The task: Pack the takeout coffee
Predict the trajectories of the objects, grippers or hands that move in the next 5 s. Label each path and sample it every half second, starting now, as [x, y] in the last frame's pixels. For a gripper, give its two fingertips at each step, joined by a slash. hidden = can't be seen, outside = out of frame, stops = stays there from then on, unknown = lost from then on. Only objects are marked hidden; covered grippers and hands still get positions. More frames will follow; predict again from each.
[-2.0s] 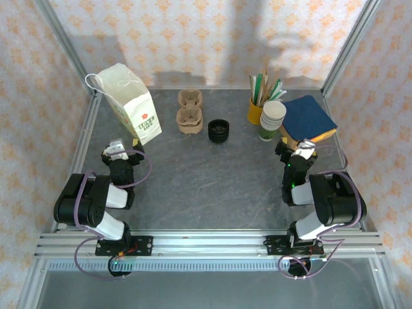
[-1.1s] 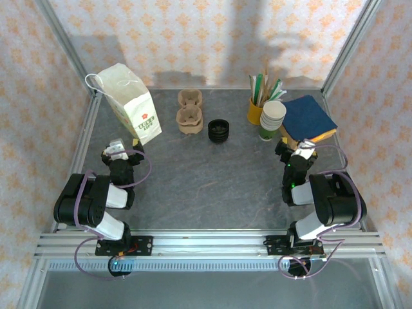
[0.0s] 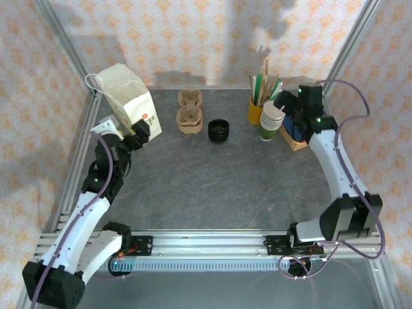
green paper cup: [272, 115] [272, 115] [271, 115] [269, 114] [271, 105] [260, 108] [224, 142] [212, 154] [207, 159] [203, 162] [203, 162]
robot's left gripper: [120, 132]/[140, 121] [143, 135]/[163, 129] [144, 136]/[164, 130] [144, 137]/[164, 130] [144, 137]/[164, 130] [143, 137]/[163, 130] [138, 140]/[158, 132] [139, 149]/[158, 140] [140, 148]/[159, 138] [141, 148]/[160, 139] [149, 145]/[167, 137]
robot's right gripper: [282, 99]/[301, 112] [278, 108]/[289, 114] [280, 114]/[285, 117] [281, 113]/[283, 114] [283, 105]/[283, 105] [280, 93]/[280, 93] [235, 139]/[235, 139] [220, 153]/[220, 153] [215, 158]/[215, 158] [214, 158]/[216, 158] [207, 148]/[214, 149]

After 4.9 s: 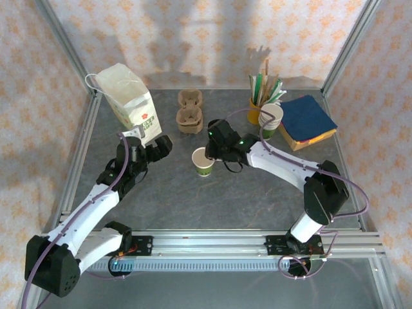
black plastic lid: [218, 127] [218, 127] [218, 127] [218, 127] [217, 127] [216, 127] [216, 126] [216, 126] [214, 124] [212, 122] [209, 121]
robot's left gripper: [149, 147]/[167, 139] [147, 139]/[166, 131] [145, 139]/[163, 129] [145, 139]/[163, 129] [143, 139]/[162, 129] [143, 139]/[162, 129] [143, 139]/[162, 129] [143, 139]/[161, 129] [142, 139]/[161, 129] [143, 132]/[161, 122] [176, 121]/[190, 115]
robot's right gripper: [209, 152]/[215, 153] [214, 124]/[225, 127] [226, 124]/[237, 129] [222, 127]/[231, 131] [222, 127]/[229, 130] [222, 126]/[227, 129] [222, 125]/[227, 128] [223, 127]/[226, 129] [224, 126]/[225, 127] [228, 110]/[229, 111] [220, 114]/[220, 114]

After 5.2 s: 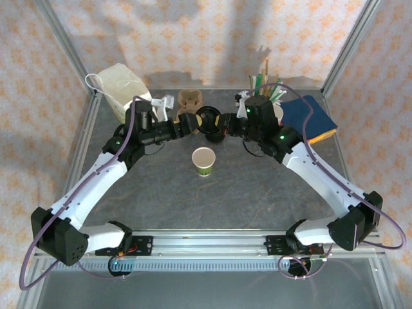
black plastic lid: [209, 120] [208, 126] [204, 132] [200, 138] [197, 144] [200, 151] [200, 153] [200, 152] [201, 155] stops
robot's left gripper: [188, 125]/[200, 120] [202, 128]/[206, 126] [204, 129]/[205, 128] [197, 132]/[198, 132] [191, 151]/[192, 150] [193, 156]/[194, 155] [194, 158]/[195, 157] [194, 158]/[195, 157] [195, 159]/[196, 158] [194, 161]/[196, 160] [190, 160]/[197, 151]
robot's right gripper: [218, 120]/[218, 120] [218, 126]/[218, 126] [219, 123]/[227, 123] [238, 123]/[254, 114] [225, 150]/[231, 135] [215, 158]/[216, 145] [211, 158]/[211, 149] [210, 156]/[210, 150] [212, 159]/[211, 153] [212, 158]/[211, 158] [211, 160]/[211, 160]

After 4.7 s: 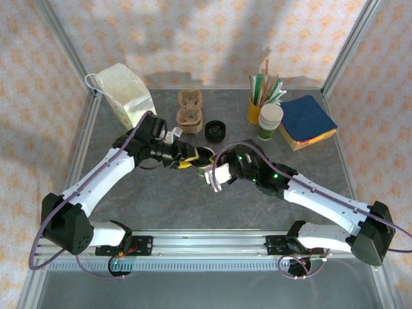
black plastic lid: [201, 156] [200, 156] [201, 132] [204, 129] [203, 143] [206, 151] [208, 155] [207, 155] [206, 156] stops
robot's left gripper: [194, 162]/[198, 157] [175, 146]/[185, 135] [148, 133]/[160, 124] [157, 135]/[170, 130] [162, 139]/[174, 135] [164, 141]/[176, 137] [164, 142]/[176, 137] [164, 142]/[176, 137] [164, 143]/[176, 139] stops
robot's right gripper: [211, 160]/[211, 160] [212, 160]/[212, 160] [208, 140]/[208, 140] [214, 133]/[214, 133] [210, 146]/[210, 146] [214, 158]/[214, 158] [214, 157]/[214, 157] [213, 156]/[214, 158] [214, 158]/[216, 160] [214, 160]/[216, 162] [214, 158]/[219, 162]

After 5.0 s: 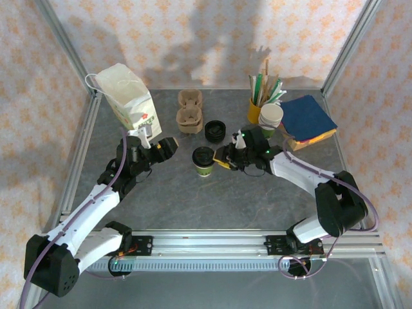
robot's left gripper: [164, 145]/[176, 141] [167, 149]/[181, 143] [188, 154]/[201, 149] [190, 156]/[201, 151] [191, 157]/[200, 153] [191, 160]/[199, 156] [192, 160]/[199, 156] [192, 159]/[199, 157] [191, 157]/[199, 154] [191, 151]/[200, 148] [192, 152]/[201, 149]
robot's right gripper: [214, 158]/[219, 162] [214, 151]/[220, 155] [213, 151]/[220, 155] [212, 151]/[219, 155] [209, 155]/[216, 159] [209, 156]/[216, 160] [211, 155]/[217, 159] [211, 156]/[217, 161] [209, 152]/[216, 156] stops

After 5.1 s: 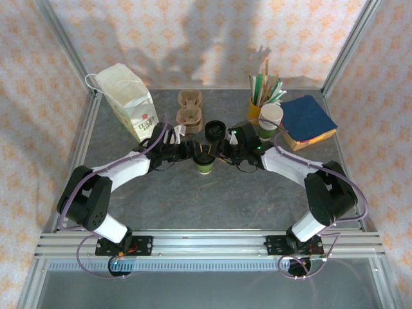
robot's left gripper: [192, 153]/[201, 149] [192, 153]/[201, 149] [190, 145]/[200, 141] [160, 133]/[172, 127] [150, 136]/[162, 131] [149, 139]/[162, 133] [149, 141]/[161, 136] [149, 144]/[162, 139] stops
robot's right gripper: [211, 153]/[218, 157] [211, 152]/[219, 156] [210, 145]/[219, 150] [201, 140]/[218, 144] [196, 151]/[217, 148] [194, 157]/[215, 151] [195, 158]/[213, 152] stops

